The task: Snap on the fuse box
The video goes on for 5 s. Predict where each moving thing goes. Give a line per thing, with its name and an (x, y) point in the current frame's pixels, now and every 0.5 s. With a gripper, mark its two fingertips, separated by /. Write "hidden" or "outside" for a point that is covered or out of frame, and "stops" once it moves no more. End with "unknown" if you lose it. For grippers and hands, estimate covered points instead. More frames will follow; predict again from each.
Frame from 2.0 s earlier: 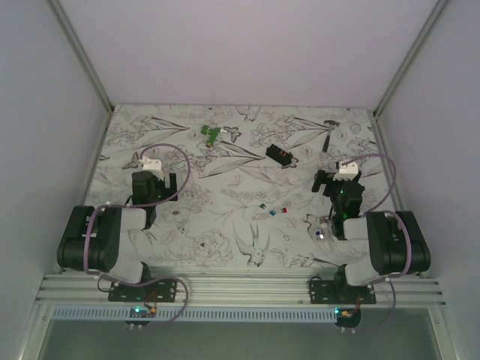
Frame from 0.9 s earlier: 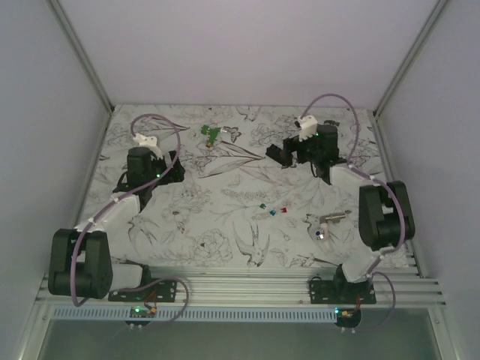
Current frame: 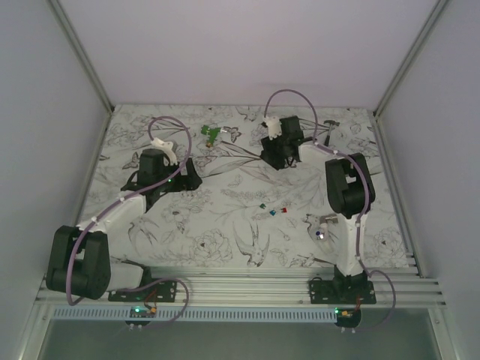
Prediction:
black fuse box: (274, 157) (253, 177) (236, 193) stops
small green fuse: (263, 205) (263, 205) (263, 205) (263, 205) (263, 205) (263, 205) (263, 205) (263, 205) (263, 207) hidden (256, 225)
robot's left gripper: (179, 181)/(201, 180) (180, 183)/(202, 180) (179, 187)/(201, 181) (181, 189)/(202, 183) (183, 190)/(205, 185) (183, 190)/(205, 185) (183, 190)/(205, 185) (184, 190)/(205, 185) (191, 192)/(212, 189) (210, 182)/(229, 184) (227, 172)/(240, 176)
robot's right gripper: (266, 160)/(275, 154) (236, 188)/(241, 180) (235, 205)/(240, 189) (247, 198)/(257, 178) (252, 196)/(266, 182) (253, 205)/(264, 196) (257, 208)/(264, 201) (258, 208)/(263, 203) (259, 208)/(263, 204) (248, 183)/(253, 181) (239, 166)/(245, 165)

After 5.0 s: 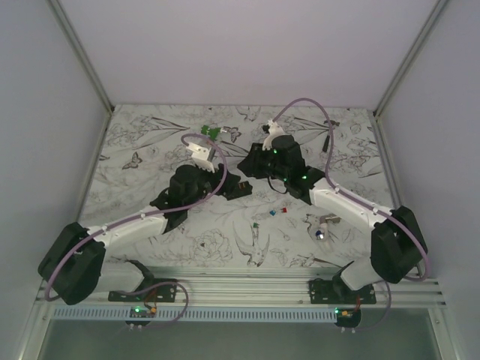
robot's left gripper: (226, 172)/(239, 176) (203, 183)/(222, 186) (179, 191)/(202, 189) (172, 196)/(195, 191) stops
robot's right gripper: (239, 166)/(245, 165) (247, 195)/(258, 190) (254, 224)/(262, 213) (261, 238)/(266, 225) (256, 231)/(262, 218) (257, 215)/(265, 204) (253, 226)/(264, 216) (255, 227)/(267, 216) (259, 225)/(270, 214) (262, 221)/(275, 210) (253, 221)/(264, 214)

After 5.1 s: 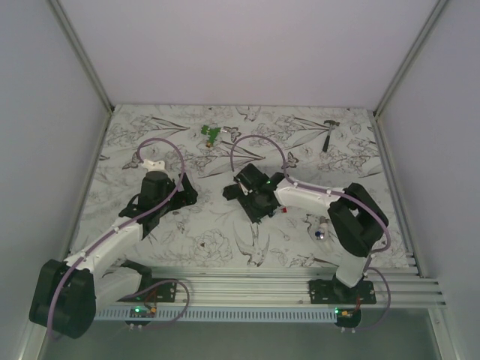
robot's left gripper: (172, 198)/(195, 192) (173, 198)/(196, 192) (173, 199)/(196, 193) (173, 199)/(196, 193) (174, 199)/(197, 193) (182, 200)/(204, 194) (205, 196)/(224, 194) (223, 182)/(232, 183) (229, 178)/(234, 179) stops
robot's right gripper: (252, 221)/(263, 214) (251, 221)/(259, 216) (252, 221)/(260, 216) (253, 222)/(260, 217) (255, 222)/(260, 219) (254, 219)/(258, 216) (246, 192)/(251, 191) (236, 179)/(241, 178) (231, 171)/(236, 171) stops

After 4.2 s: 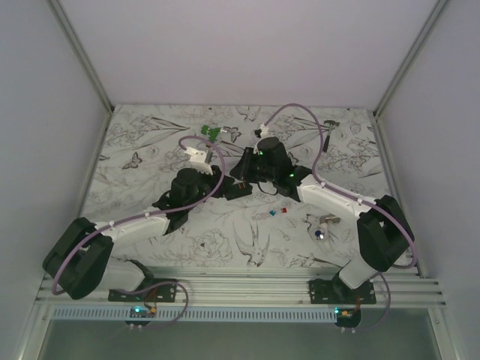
small green fuse: hidden hidden hidden (233, 177) (243, 179) (246, 182) hidden hidden hidden hidden hidden
robot's left gripper: (229, 177)/(234, 178) (231, 176)/(233, 176) (232, 177)/(233, 177) (233, 180)/(233, 180) (243, 183)/(243, 183) (246, 187)/(246, 188) (246, 188)/(246, 188) (246, 190)/(246, 190) (235, 182)/(243, 193) (232, 172)/(247, 182) (239, 180)/(246, 184)
robot's right gripper: (231, 172)/(236, 173) (229, 172)/(233, 173) (229, 173)/(234, 174) (247, 165)/(256, 162) (249, 181)/(251, 172) (246, 184)/(246, 177) (245, 186)/(245, 183) (244, 186)/(244, 186) (249, 174)/(249, 174) (271, 170)/(271, 170) (272, 172)/(272, 172)

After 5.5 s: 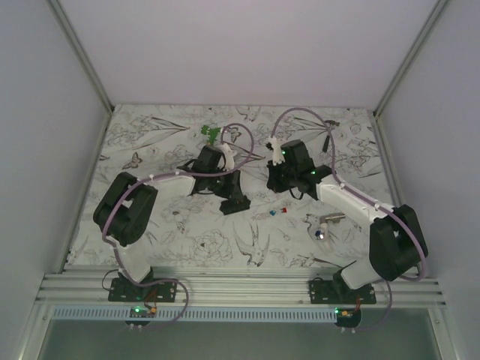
black fuse box: (235, 205) (232, 214) stops
robot's left gripper: (237, 196)/(243, 198) (228, 210)/(238, 210) (206, 204)/(224, 203) (191, 204)/(213, 202) stops
robot's right gripper: (269, 185)/(269, 185) (256, 196)/(256, 196) (246, 210)/(246, 210) (242, 207)/(242, 207) stops

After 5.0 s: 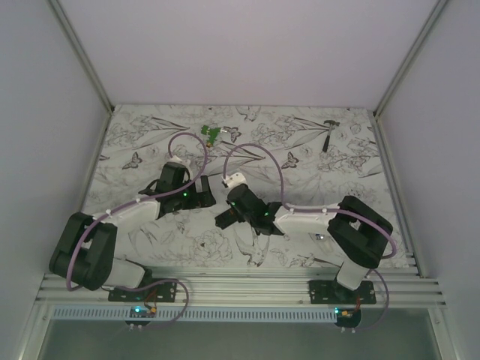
black fuse box: (229, 217) (229, 216) (228, 214) (234, 205) (242, 209) stops
robot's left gripper: (193, 204)/(215, 201) (193, 203)/(214, 201) (193, 203)/(214, 201) (195, 204)/(216, 201) (203, 206)/(223, 202) (212, 206)/(230, 202) (221, 207)/(235, 203) (225, 208)/(236, 205) (227, 207)/(235, 205) stops
robot's right gripper: (239, 208)/(239, 208) (241, 207)/(241, 207) (241, 206)/(241, 206) (247, 198)/(248, 198) (253, 202)/(261, 200) (251, 199)/(257, 198) (257, 196)/(259, 196) (256, 200)/(257, 200) stops

